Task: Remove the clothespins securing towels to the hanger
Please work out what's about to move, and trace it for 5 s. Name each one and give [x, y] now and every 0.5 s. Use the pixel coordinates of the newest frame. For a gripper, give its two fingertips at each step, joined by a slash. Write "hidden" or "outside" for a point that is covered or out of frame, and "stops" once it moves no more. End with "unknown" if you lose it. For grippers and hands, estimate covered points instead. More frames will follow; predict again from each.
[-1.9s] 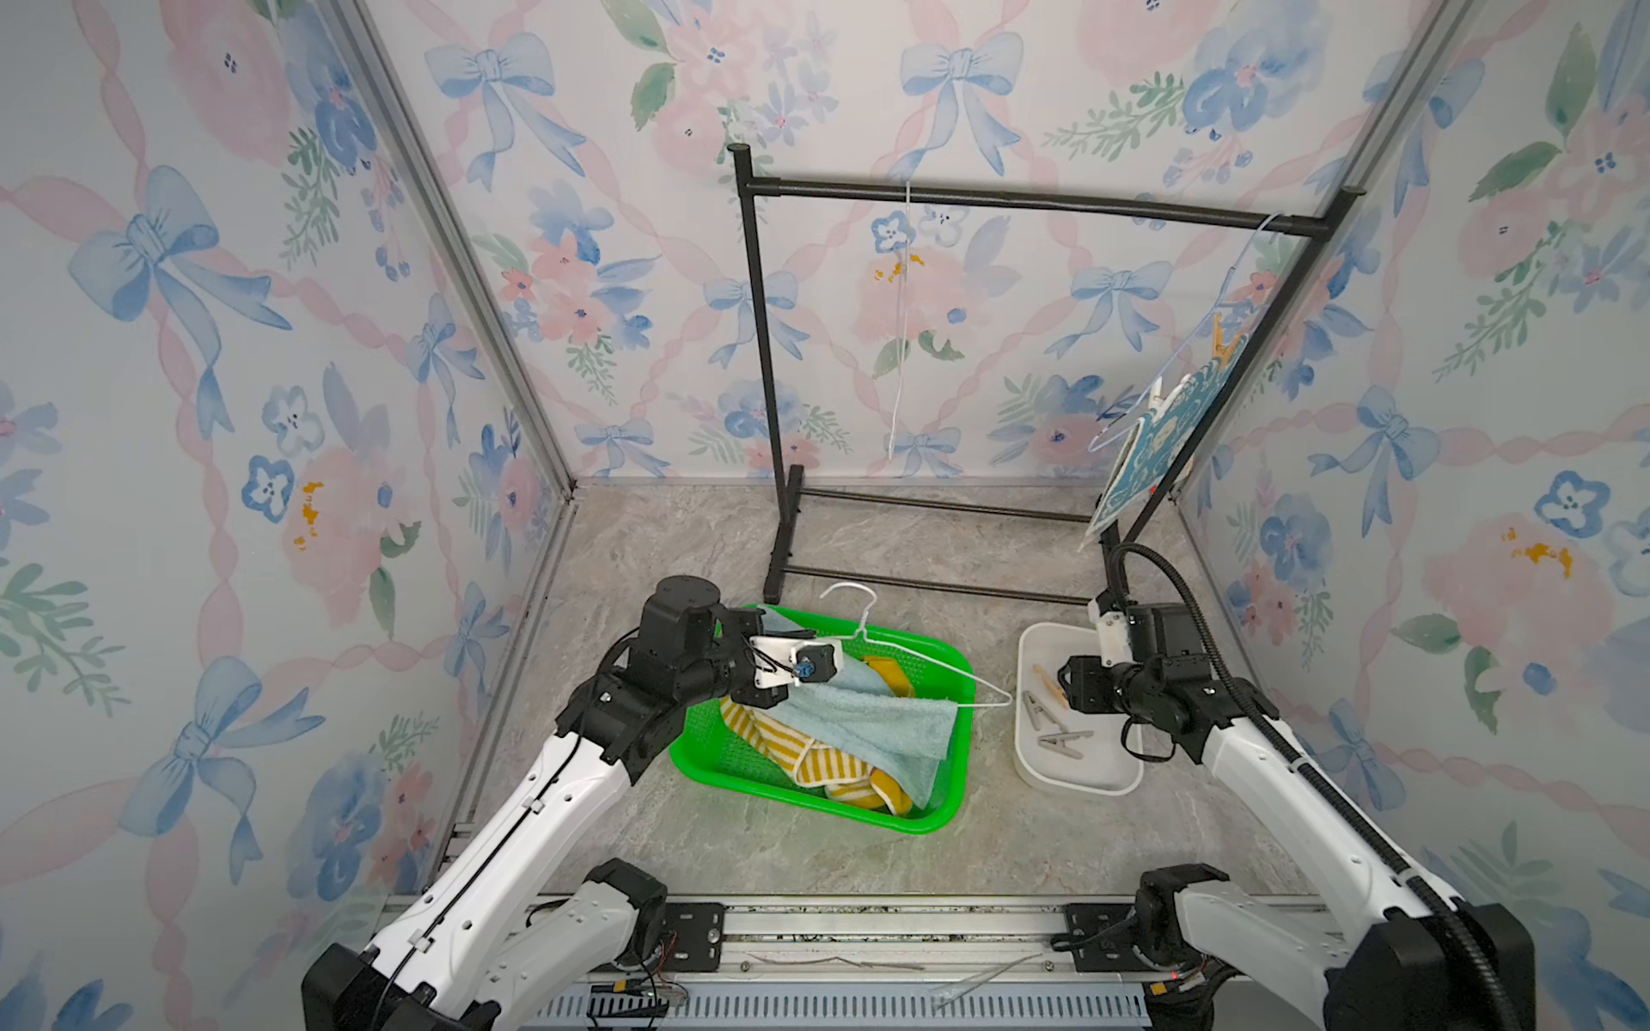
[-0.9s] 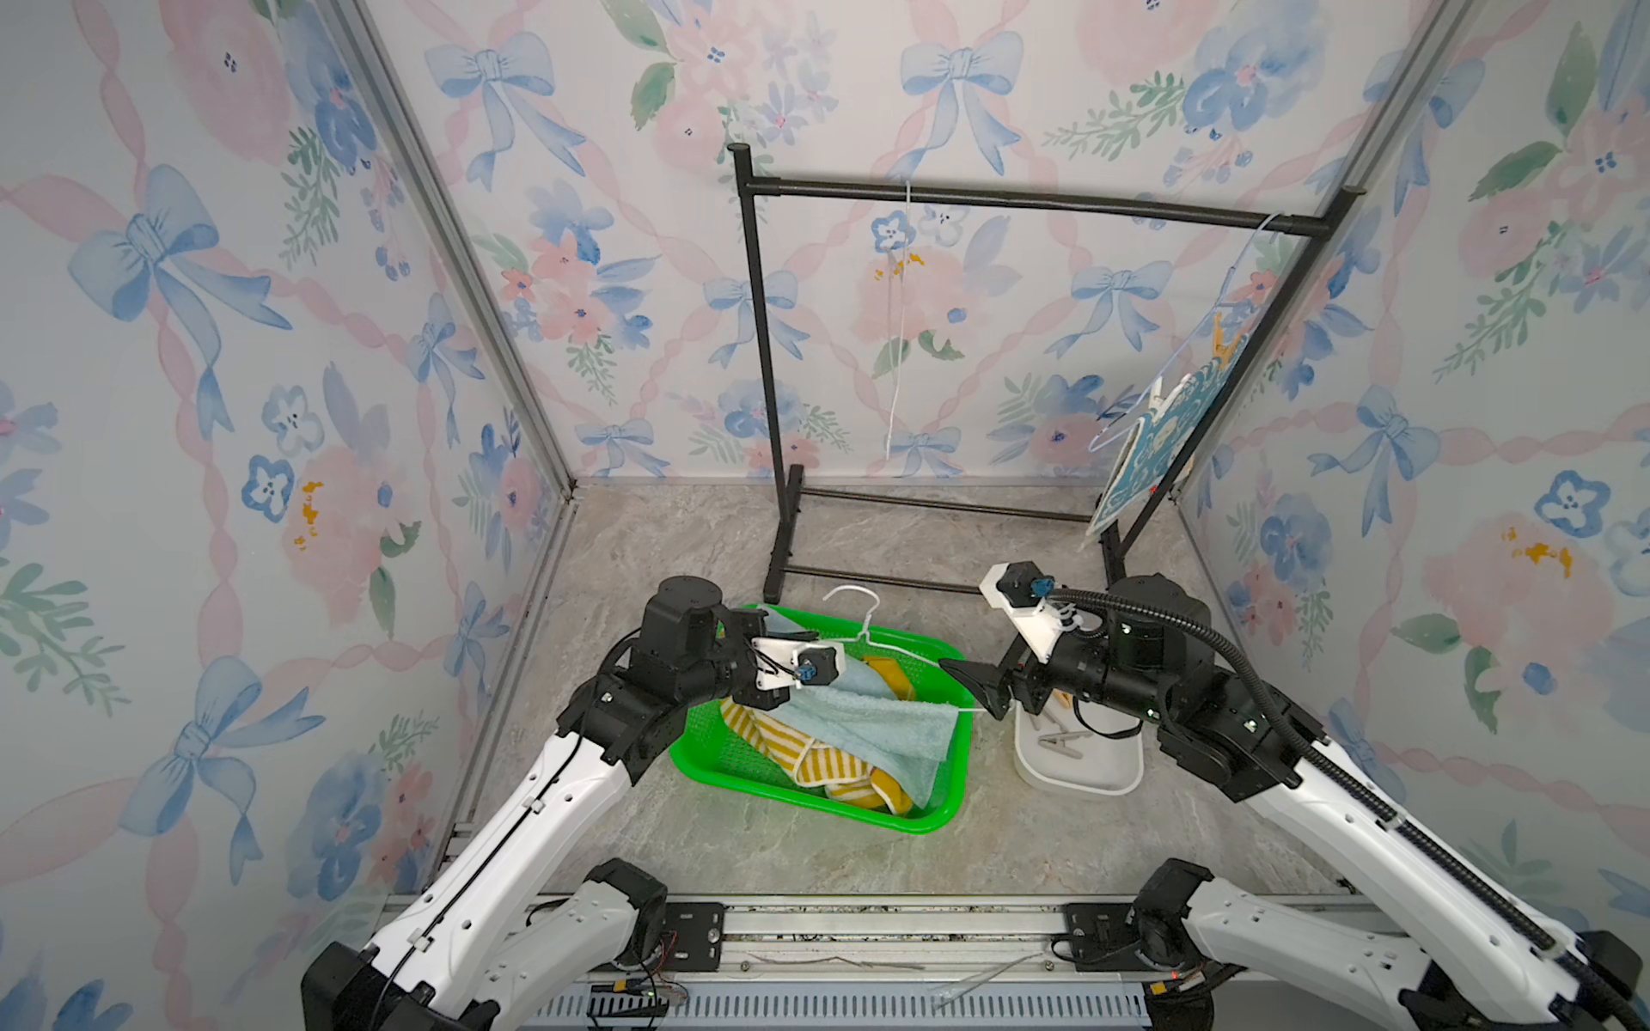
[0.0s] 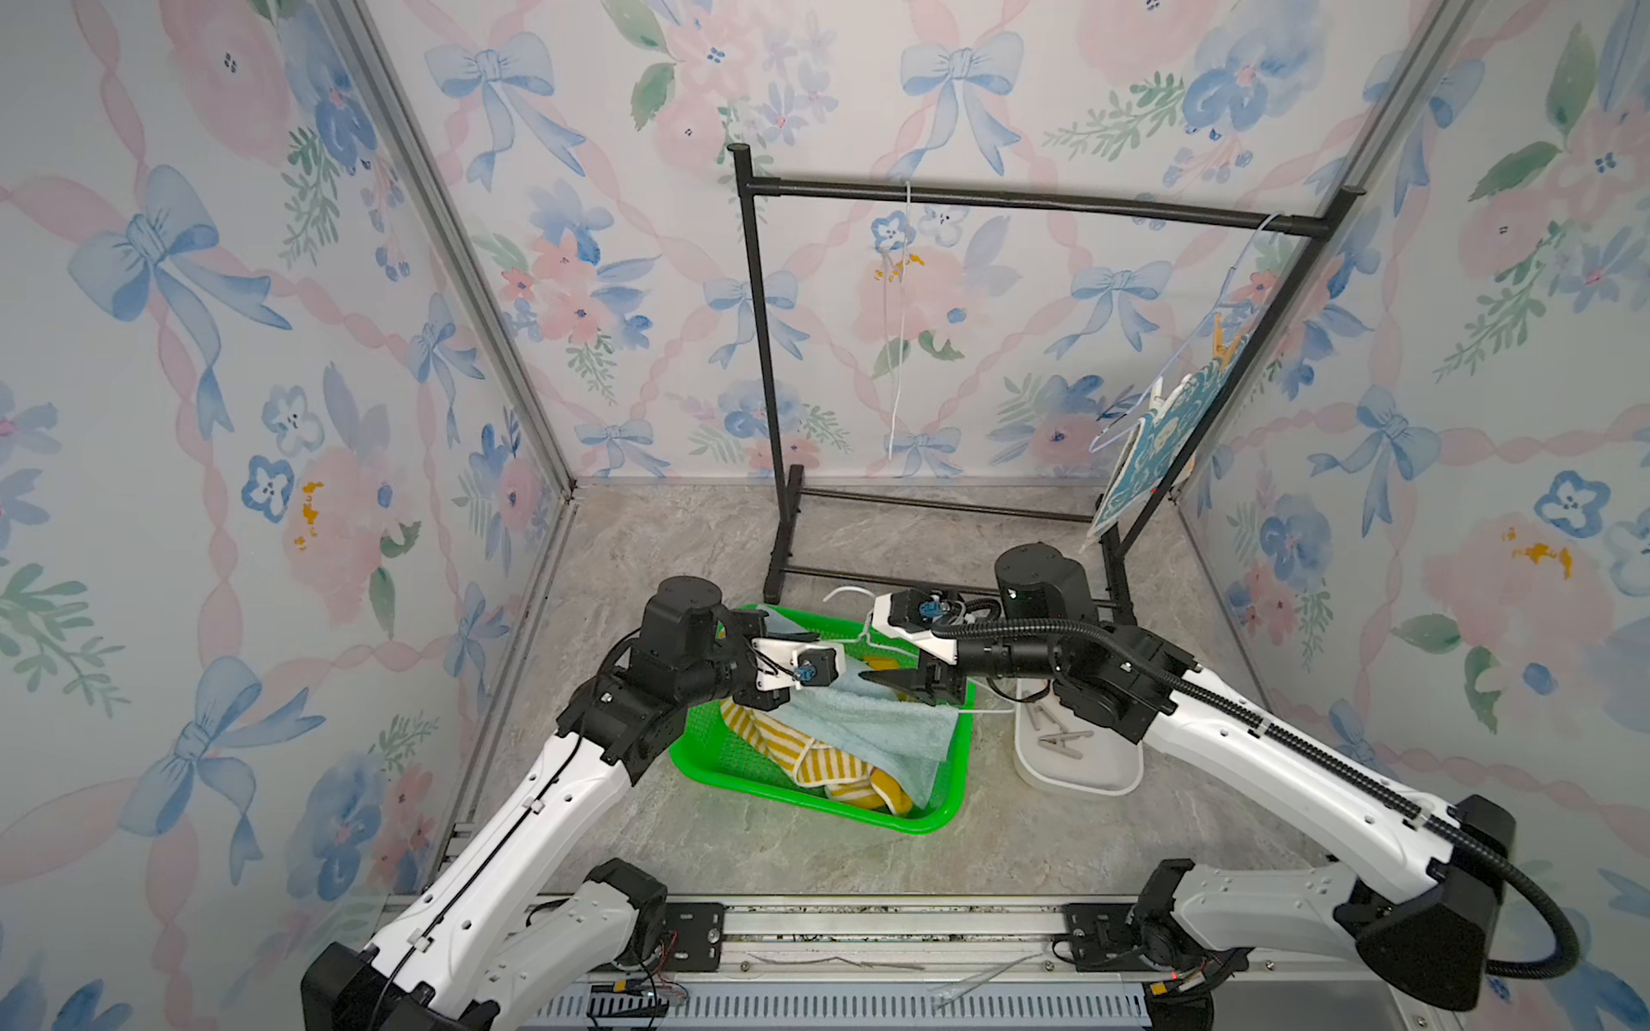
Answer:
white wire hanger: [869, 660] [869, 660] [869, 655] [867, 667] [868, 681] [869, 696] [871, 698] [871, 699] [873, 698] [881, 698] [891, 706]
robot's left gripper: [815, 638]/[816, 641] [816, 639]/[816, 641] [798, 610]/[807, 658] [765, 627]/[778, 674] [760, 673]/[771, 716] [776, 675]/[778, 731] [785, 679]/[780, 723] [783, 683]/[780, 707] [784, 689]/[782, 702] [798, 685]/[798, 698] [829, 677]/[834, 691]
robot's right gripper: [861, 674]/[869, 619] [852, 647]/[854, 636] [856, 645]/[856, 641] [867, 651]/[867, 648] [873, 673]/[874, 670] [876, 676]/[877, 672] [877, 676]/[878, 672] [877, 676]/[877, 673] [877, 676]/[878, 673] [867, 666]/[868, 663] [874, 660]/[880, 653]

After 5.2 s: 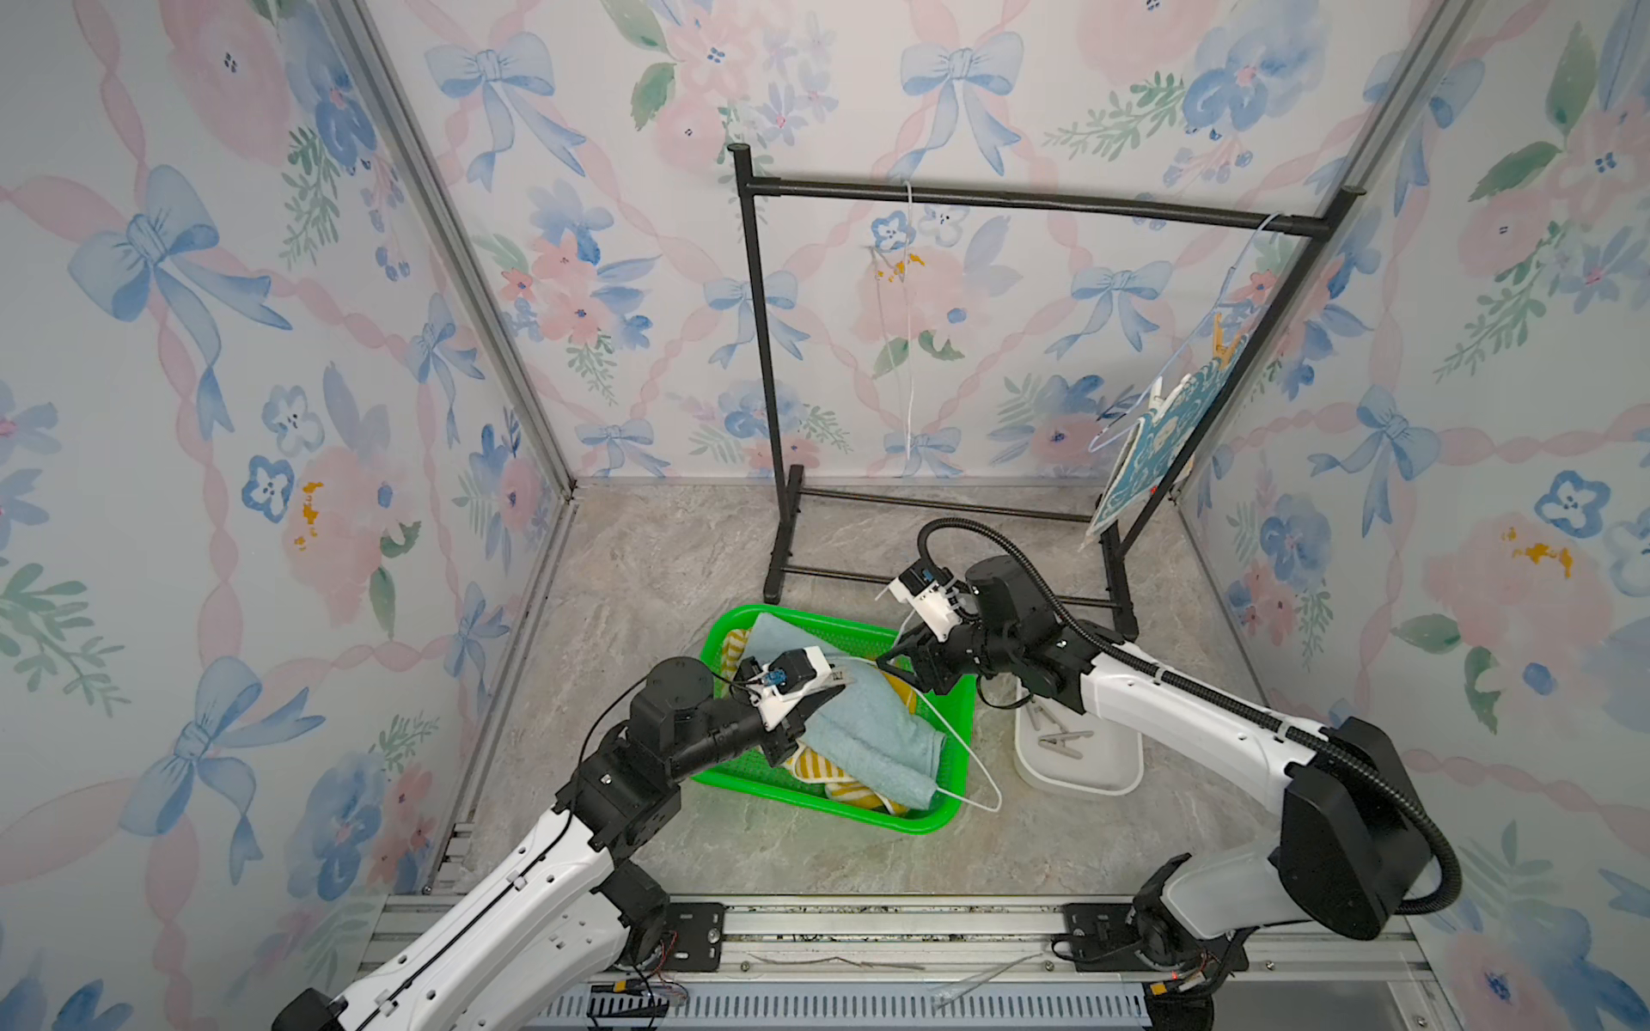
pale clothespin: hidden [841, 652] [843, 648] [846, 644] [845, 644] [843, 642] [844, 637] [846, 632] [874, 616] [897, 592] [918, 590]
robot's left gripper: [834, 673]/[841, 685] [844, 655]/[851, 663] [846, 645]/[858, 656] [848, 646]/[860, 657] [849, 646]/[860, 657] [851, 647]/[862, 658] [848, 644]/[863, 657] [838, 635]/[867, 665] [805, 616]/[856, 668] [746, 575]/[811, 637] [767, 605]/[809, 670]
robot's right gripper: [879, 662]/[896, 645] [933, 651]/[971, 618] [929, 703]/[961, 640] [888, 699]/[906, 632] [856, 675]/[867, 633] [856, 662]/[862, 639] [858, 653]/[861, 642] [861, 645]/[865, 634] [884, 624]/[890, 614] [913, 619]/[920, 611] [935, 624]/[943, 616]

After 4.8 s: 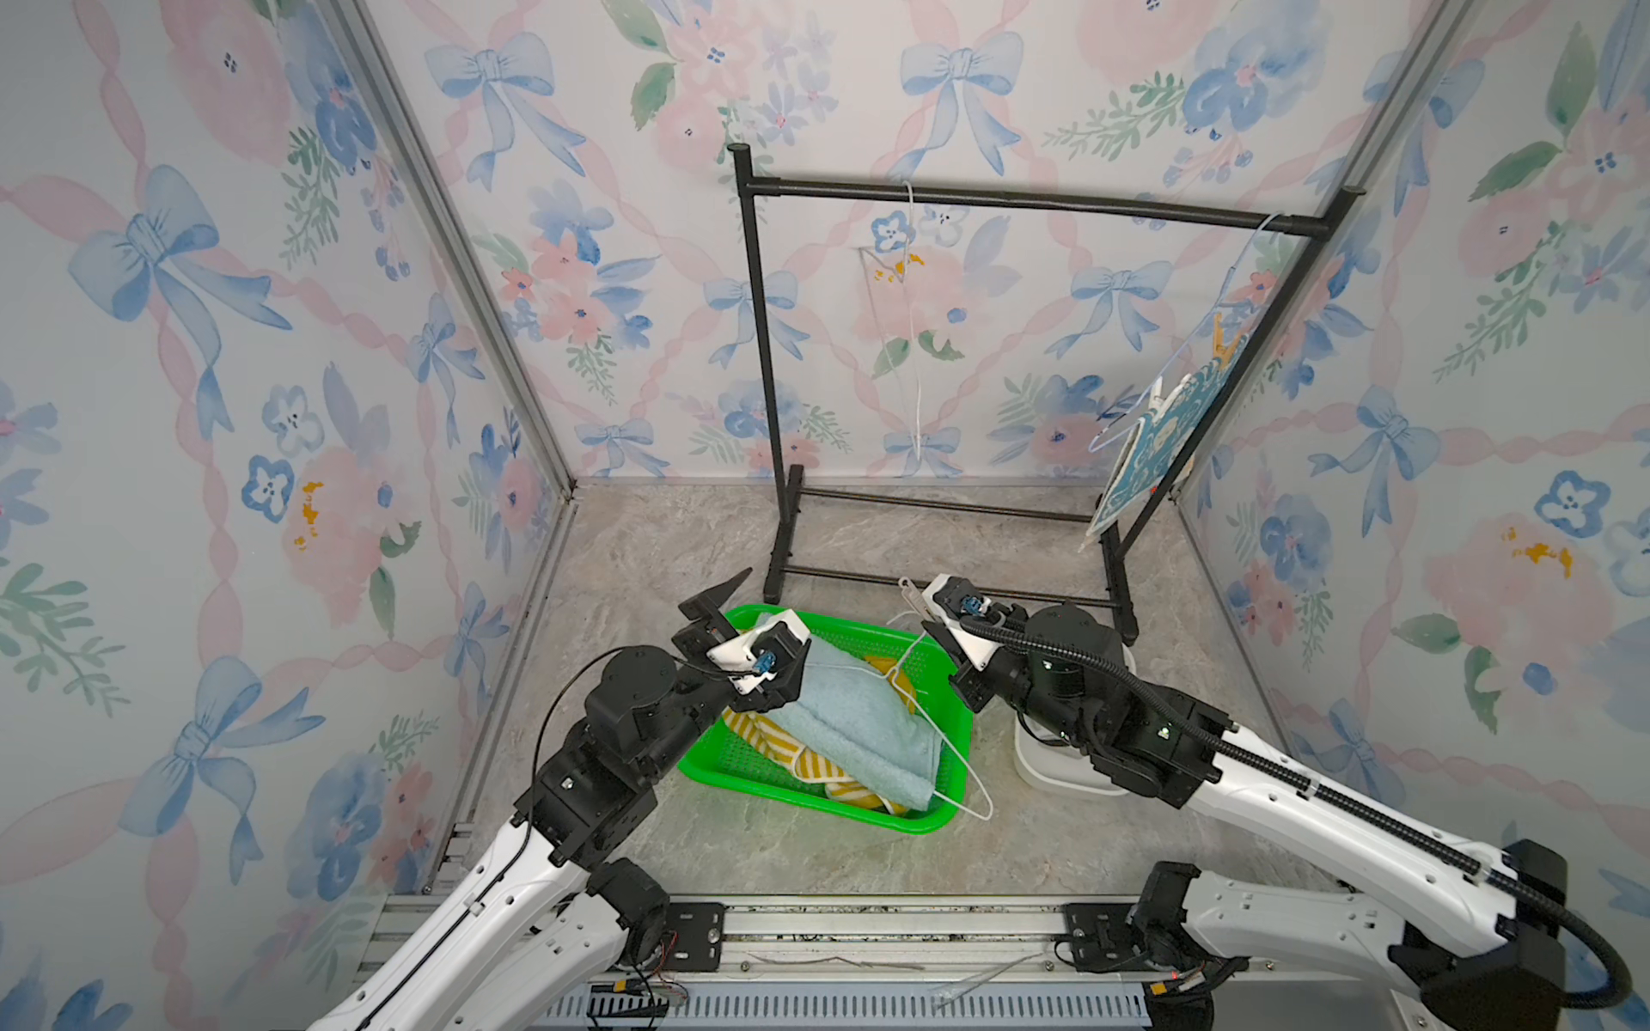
pale clothespin: [910, 590] [929, 590] [973, 595] [1028, 616] [1066, 655] [1070, 678] [1066, 685] [1063, 690] [1062, 691] [1062, 691] hidden
robot's left gripper: [751, 574]/[806, 639] [775, 625]/[811, 689] [789, 634]/[821, 701] [789, 634]/[821, 701] [790, 635]/[822, 702] stops
robot's right gripper: [928, 621]/[935, 613] [944, 622]/[952, 615] [973, 633]/[981, 628] [1026, 647]/[1035, 646] [1059, 693]/[1068, 694] [1079, 693]/[1087, 695] [1072, 690]/[1085, 694] [1072, 686]/[1092, 692] [1065, 649]/[1101, 658] [1006, 637]/[1059, 645] [946, 653]/[996, 651]

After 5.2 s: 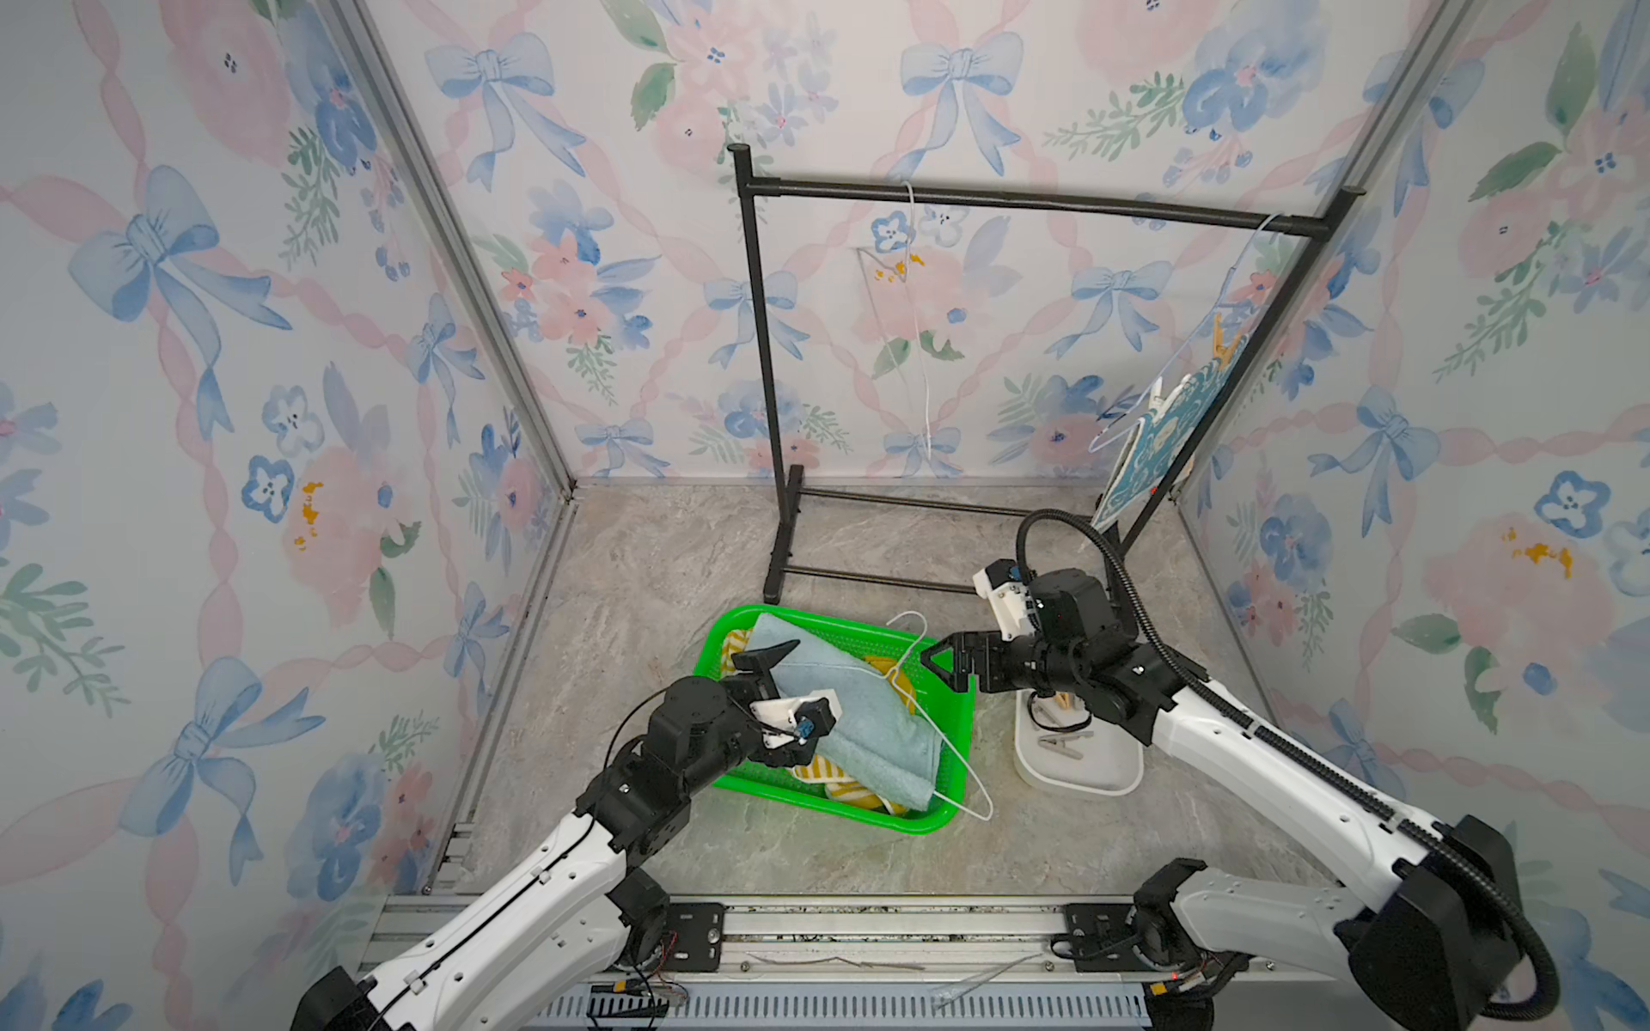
white wire hanger: [900, 711] [900, 711] [900, 711] [894, 714] [890, 714] [886, 710] [894, 674] [900, 646] stops
robot's left gripper: [797, 645]/[823, 714] [798, 645]/[824, 715] [798, 645]/[824, 715] [798, 645]/[824, 715] [798, 645]/[824, 715] [794, 642]/[822, 711] [801, 653]/[823, 715] [811, 635]/[842, 692] [839, 647]/[869, 694] [853, 641]/[880, 682] [863, 653]/[882, 680]
robot's right gripper: [923, 658]/[972, 654] [883, 682]/[921, 679] [872, 691]/[896, 690] [872, 689]/[889, 688] [873, 691]/[883, 691] [884, 682]/[886, 681] [904, 640]/[905, 640] [920, 609]/[922, 608] stops

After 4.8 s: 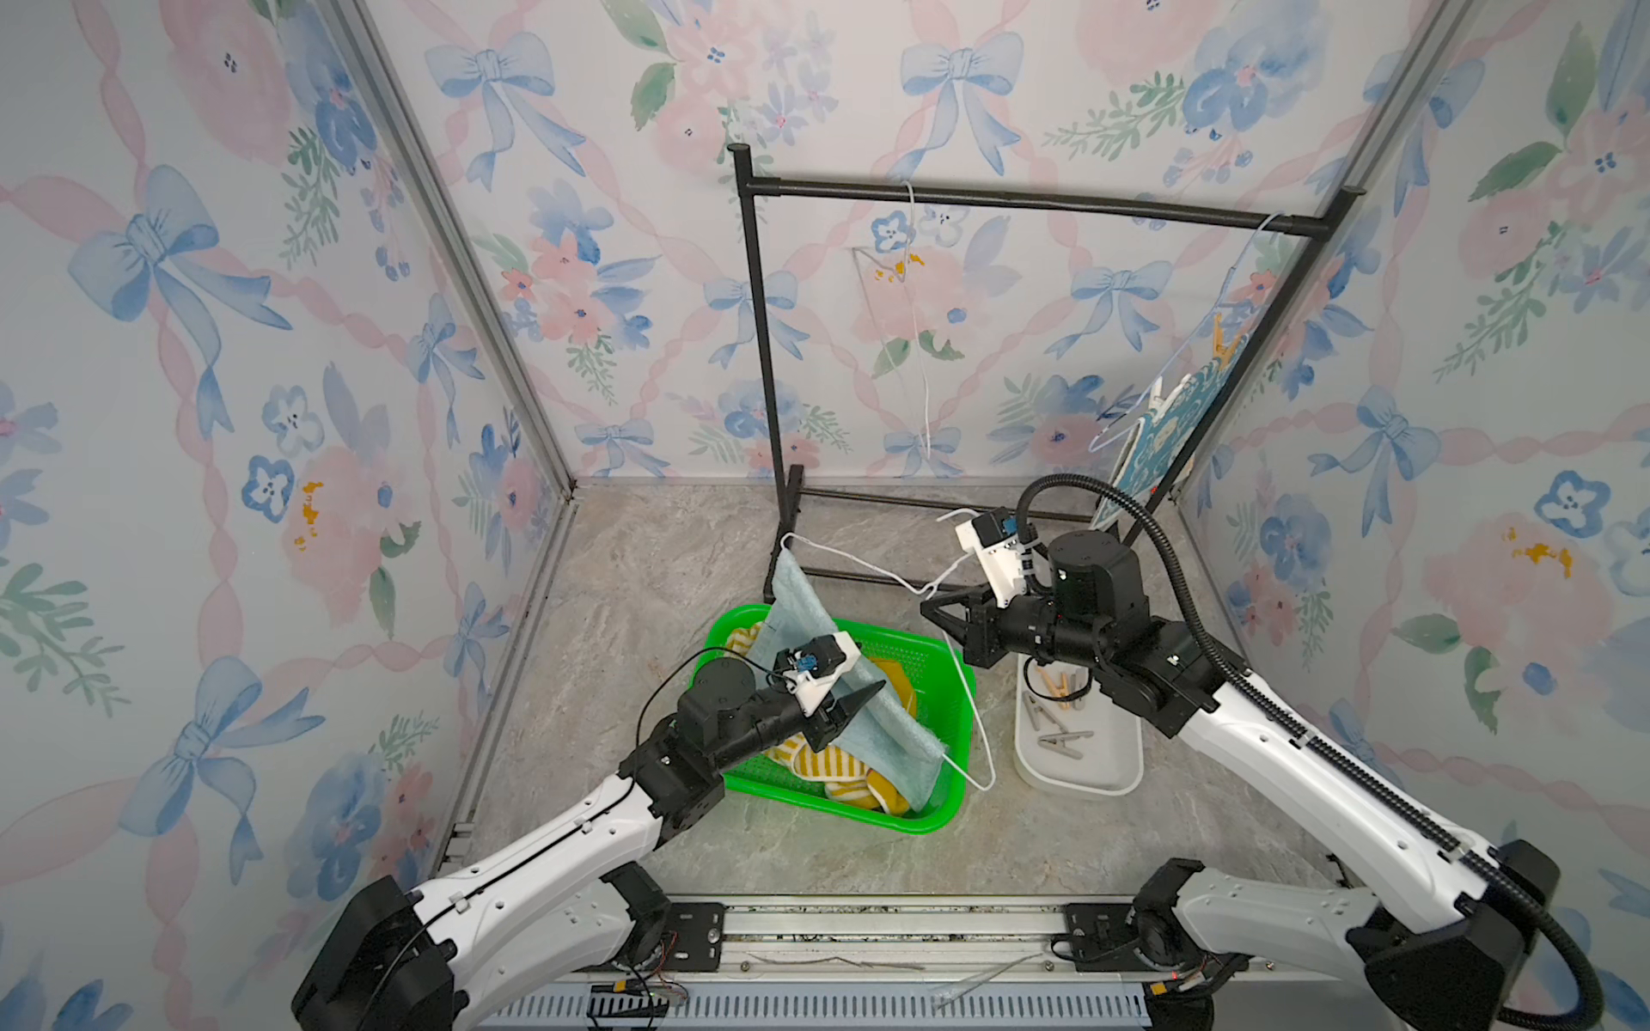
robot's left gripper: [861, 649]/[883, 683] [870, 661]/[876, 669] [860, 656]/[862, 658] [857, 606]/[858, 608] [831, 622]/[862, 647] [820, 669]/[853, 676] [855, 695]/[884, 700] [880, 696]/[904, 698] [889, 694]/[898, 695] [892, 694]/[893, 694] [874, 667]/[876, 667]

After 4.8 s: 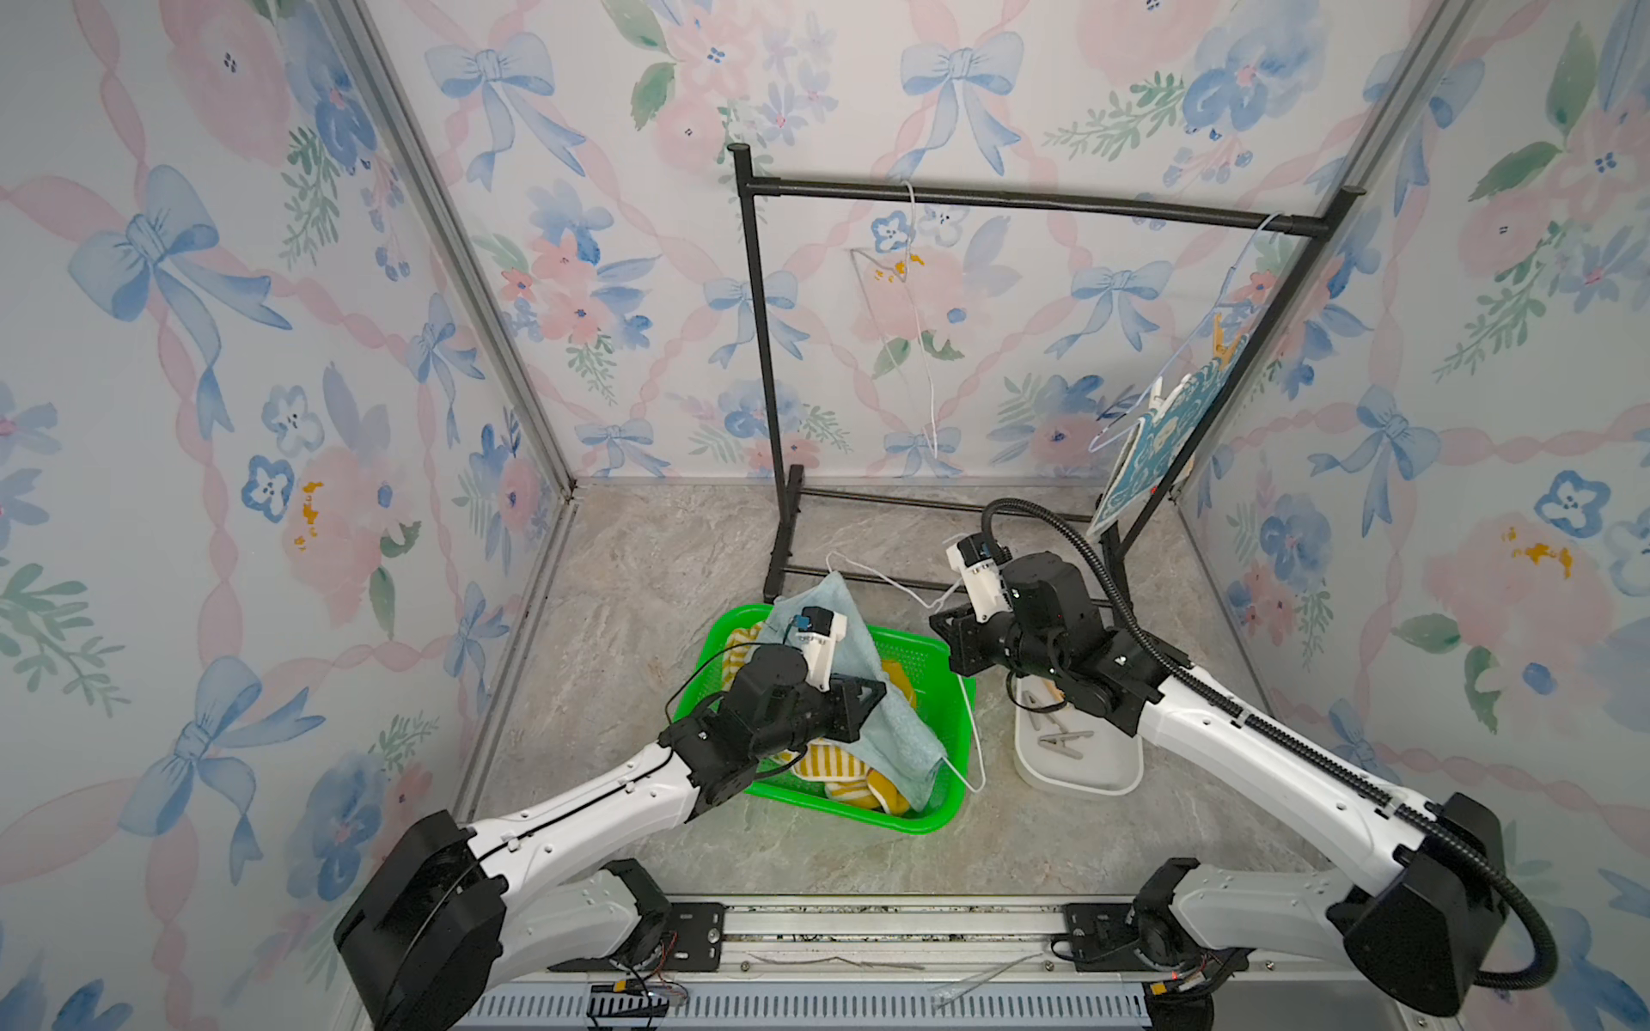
white wire hanger: [913, 644] [916, 646] [921, 647] [947, 639] [974, 629] [978, 633] [964, 644] [937, 656] [915, 684] stops
light blue towel: [848, 686] [856, 648] [829, 614] [821, 629] [857, 684] [858, 709] stops
robot's left gripper: [883, 688]/[884, 688] [860, 617]/[863, 617] [815, 497]/[817, 498] [806, 514]/[809, 516] [853, 595]/[855, 597] [786, 677]/[788, 678] [729, 658]/[769, 663] [786, 578]/[822, 619] [864, 598]/[867, 642] [872, 617]/[872, 621] [870, 619]/[870, 621]
robot's right gripper: [932, 621]/[934, 620] [933, 626]/[935, 626] [938, 628]/[940, 627] [957, 622]/[959, 621] [998, 608]/[1000, 608] [1004, 611]/[1005, 610] [983, 619]/[984, 618] [950, 627]/[951, 627] [923, 647]/[924, 645] [908, 653]/[909, 652] [904, 662]/[920, 645]

